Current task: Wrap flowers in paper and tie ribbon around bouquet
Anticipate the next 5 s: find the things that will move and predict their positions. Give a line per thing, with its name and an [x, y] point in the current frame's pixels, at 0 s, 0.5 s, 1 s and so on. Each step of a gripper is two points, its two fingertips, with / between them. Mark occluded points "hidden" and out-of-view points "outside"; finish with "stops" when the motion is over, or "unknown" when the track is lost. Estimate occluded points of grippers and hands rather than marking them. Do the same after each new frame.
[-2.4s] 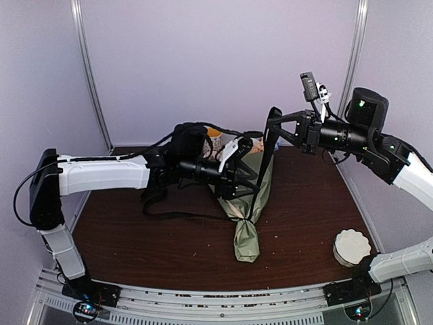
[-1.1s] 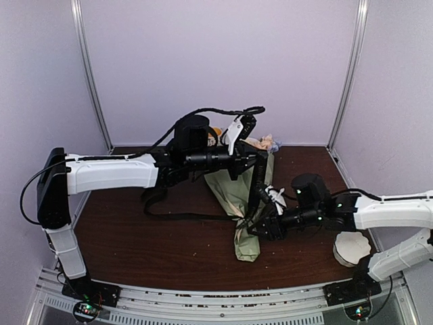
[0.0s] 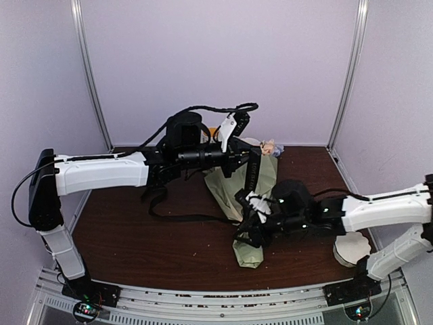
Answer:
black printed ribbon: [216, 203] [218, 205] [219, 206] [222, 210] [220, 218] [222, 218] [232, 217] [242, 217] [246, 217] [249, 218] [251, 218]
robot's left gripper: [260, 152]/[261, 153] [260, 153]/[260, 153] [256, 159]/[259, 163] [195, 186]/[208, 200] [174, 208]/[186, 226] [158, 213]/[165, 225] [159, 207]/[160, 208] [207, 189]/[207, 190] [225, 188]/[225, 188] stops
robot's right gripper: [234, 236]/[240, 229] [255, 175]/[270, 167] [253, 169]/[253, 169] [291, 175]/[292, 175] [300, 196]/[301, 196] [299, 197]/[300, 197] [305, 195]/[305, 195] [312, 197]/[323, 198] [266, 195]/[275, 186] [225, 194]/[228, 189] [227, 193]/[227, 193]

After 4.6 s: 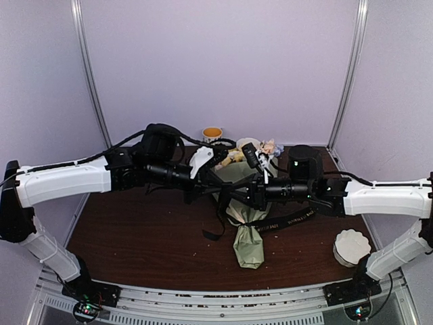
black printed ribbon: [250, 218] [252, 219] [252, 219] [252, 219] [252, 219] [252, 219] [253, 220] [257, 214] [233, 207] [231, 210] [231, 214]
robot's left gripper: [226, 188]/[226, 188] [230, 190]/[230, 192] [220, 197]/[224, 217] [239, 191]/[241, 204] [240, 194]/[240, 194] [239, 198]/[239, 199] [238, 202]/[238, 202] [239, 203]/[239, 203] [235, 215]/[235, 216] stops
robot's right gripper: [225, 192]/[226, 190] [230, 192]/[230, 191] [237, 188]/[237, 188] [238, 186]/[238, 186] [260, 183]/[272, 180] [307, 205]/[323, 209] [305, 208]/[311, 210] [301, 186]/[301, 187] [221, 153]/[221, 153] [202, 167]/[218, 166] [237, 194]/[245, 187]

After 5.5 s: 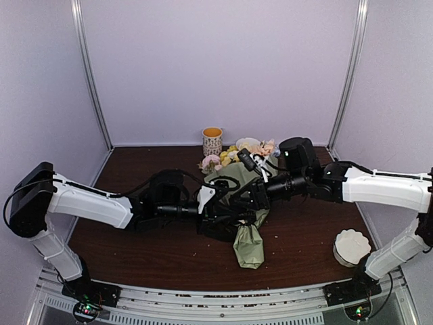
black printed ribbon: [231, 218] [230, 218] [229, 217] [229, 217] [231, 215] [233, 212] [233, 211] [231, 211] [235, 216] [239, 225] [244, 237]
robot's left gripper: [235, 214]/[235, 214] [225, 202]/[230, 220] [196, 196]/[206, 207] [196, 211]/[198, 213] [215, 204]/[215, 205] [260, 230]/[260, 230] [201, 172]/[201, 173] [187, 175]/[187, 175] [212, 208]/[212, 208] [266, 235]/[266, 235] [281, 229]/[279, 249]
robot's right gripper: [230, 200]/[233, 197] [235, 196]/[235, 196] [238, 194]/[238, 194] [239, 194]/[239, 194] [248, 186]/[248, 186] [250, 178]/[250, 178] [251, 182]/[251, 182] stops

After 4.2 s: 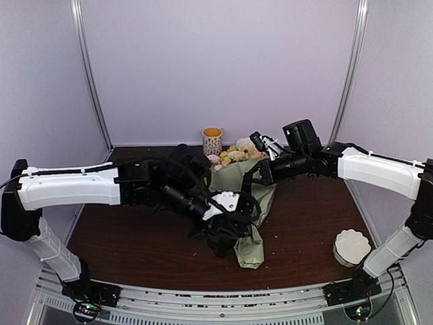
black printed ribbon: [237, 218] [241, 230] [245, 240] [243, 238] [242, 237] [240, 235] [239, 234] [239, 235] [239, 237] stops
robot's left gripper: [237, 236]/[237, 236] [282, 234]/[282, 235] [267, 224]/[264, 249] [228, 188]/[236, 205] [238, 198]/[241, 205] [234, 199]/[234, 199] [230, 200]/[230, 200] [223, 199]/[224, 200] [198, 207]/[207, 213] [223, 198]/[231, 219] [229, 208]/[233, 235]
robot's right gripper: [246, 178]/[246, 178] [247, 181]/[247, 181] [247, 182]/[247, 182] [238, 178]/[238, 178] [230, 178]/[230, 178] [238, 187]/[247, 185] [237, 214]/[244, 211] [241, 213]/[242, 213] stops

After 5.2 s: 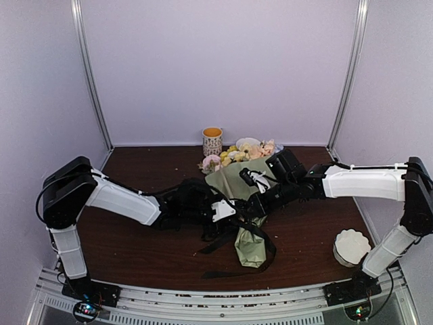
black printed ribbon: [242, 238] [243, 238] [242, 240] [242, 239] [243, 238] [243, 238] [243, 236] [243, 236] [243, 236] [242, 231] [244, 226]
robot's left gripper: [232, 206]/[235, 228] [238, 213]/[239, 220] [239, 211]/[239, 212] [236, 211]/[236, 211] [236, 210]/[236, 211] [236, 211]/[236, 211] [230, 207]/[235, 223] [218, 221]/[223, 236] [224, 226]/[229, 240] [214, 228]/[214, 228] [200, 224]/[200, 224]
robot's right gripper: [242, 213]/[243, 212] [242, 212]/[242, 212] [246, 217]/[246, 216] [250, 206]/[255, 205] [239, 212]/[244, 211] [241, 213]/[242, 213] [244, 206]/[244, 205] [245, 205]/[245, 204] [245, 205]/[245, 205] [257, 203]/[258, 203] [292, 223]/[292, 223]

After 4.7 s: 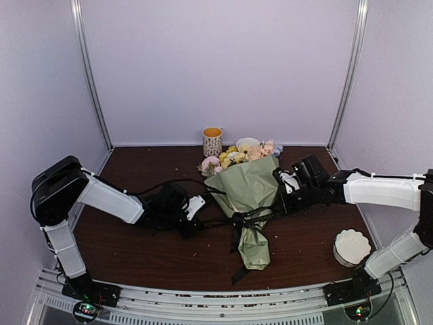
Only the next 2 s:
robot's left gripper: [203, 226]/[203, 226] [196, 222]/[196, 222] [193, 221]/[193, 221] [192, 222]/[204, 234] [139, 173]/[160, 175]
robot's right gripper: [273, 208]/[273, 208] [297, 228]/[297, 228] [297, 230]/[297, 230] [289, 212]/[306, 217] [324, 179]/[344, 187]

